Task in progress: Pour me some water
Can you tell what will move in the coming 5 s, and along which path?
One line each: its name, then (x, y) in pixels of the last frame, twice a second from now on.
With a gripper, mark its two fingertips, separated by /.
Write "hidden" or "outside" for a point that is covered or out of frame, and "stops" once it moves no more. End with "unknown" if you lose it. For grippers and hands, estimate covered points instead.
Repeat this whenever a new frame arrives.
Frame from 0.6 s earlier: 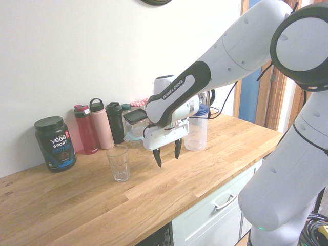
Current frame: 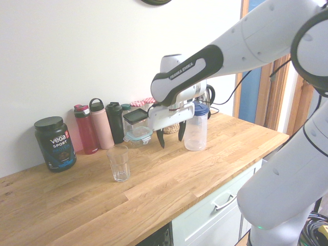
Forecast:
clear pitcher with blue lid: (196, 127) (196, 127) (196, 127) (196, 127) (196, 127) (196, 126) (194, 120) (191, 116) (177, 123) (164, 129) (153, 134)
robot gripper: (163, 148)/(180, 141) (174, 140)/(191, 134) (185, 132)/(202, 127) (193, 126)/(209, 123) (196, 126)/(208, 123) (198, 125)/(208, 121) (200, 119)/(208, 114) (198, 115)/(206, 109) (185, 118)/(190, 113) (171, 120)/(175, 117) (160, 123)/(162, 121)

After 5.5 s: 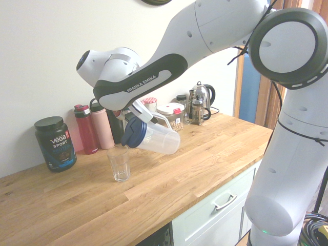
clear pitcher with blue lid: (151, 135) (146, 134) (145, 132) (143, 132) (156, 126) (176, 118) (191, 115) (190, 115) (193, 119) (195, 124) (196, 126)
robot gripper: (155, 125)/(158, 122) (150, 123)/(153, 120) (148, 122)/(151, 120) (147, 121)/(150, 118) (162, 116)/(166, 113) (186, 109)/(190, 106) (202, 109)/(207, 106) (197, 115)/(203, 111) (199, 121)/(205, 117) (200, 125)/(206, 122) (200, 126)/(208, 123)

